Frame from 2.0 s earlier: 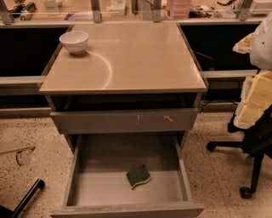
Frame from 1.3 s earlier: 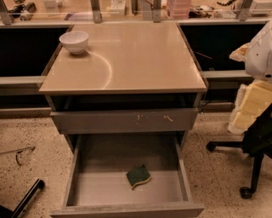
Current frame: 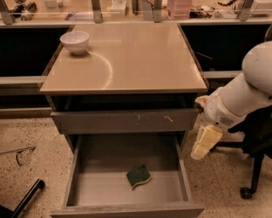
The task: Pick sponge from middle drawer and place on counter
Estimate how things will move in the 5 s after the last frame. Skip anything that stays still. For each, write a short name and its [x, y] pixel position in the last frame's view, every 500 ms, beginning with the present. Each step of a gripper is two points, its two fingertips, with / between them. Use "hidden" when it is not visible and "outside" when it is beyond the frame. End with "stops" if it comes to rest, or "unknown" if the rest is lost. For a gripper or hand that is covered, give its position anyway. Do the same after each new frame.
robot gripper with yellow fingers: [195, 157]/[196, 100] [183, 172]/[184, 121] [176, 179]/[176, 128] [167, 182]/[166, 131] [158, 185]/[156, 135] [153, 186]/[149, 136] [146, 184]/[142, 136] [143, 183]/[142, 140] [142, 183]/[142, 142] [140, 185]/[140, 145] [138, 189]/[136, 150]

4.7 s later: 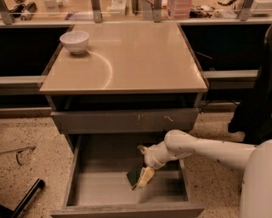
green and yellow sponge: [139, 177] [139, 177] [139, 177] [139, 177] [139, 177] [140, 177] [141, 172] [143, 167] [140, 163] [133, 150] [115, 124]
robot gripper with yellow fingers: [139, 186]/[138, 147] [137, 190]/[135, 152] [136, 193]/[133, 155] [134, 194]/[130, 161] [133, 191]/[130, 165] [133, 187]/[131, 167] [134, 182]/[132, 163] [136, 179]/[133, 159] [134, 175]/[131, 154] [126, 163]/[122, 141] [108, 138]/[104, 117]

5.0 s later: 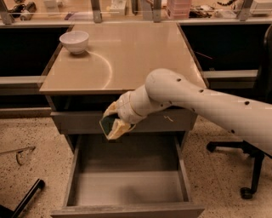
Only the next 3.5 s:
green and yellow sponge: [115, 124] [111, 119] [105, 98] [102, 69] [112, 62] [122, 63] [124, 67] [125, 68]
robot gripper with yellow fingers: [108, 138]/[104, 117] [105, 133]/[100, 111] [100, 112]/[93, 89] [97, 84]/[88, 60] [106, 75]/[99, 51] [115, 75]/[111, 53] [116, 78]/[113, 56] [117, 79]/[115, 57]

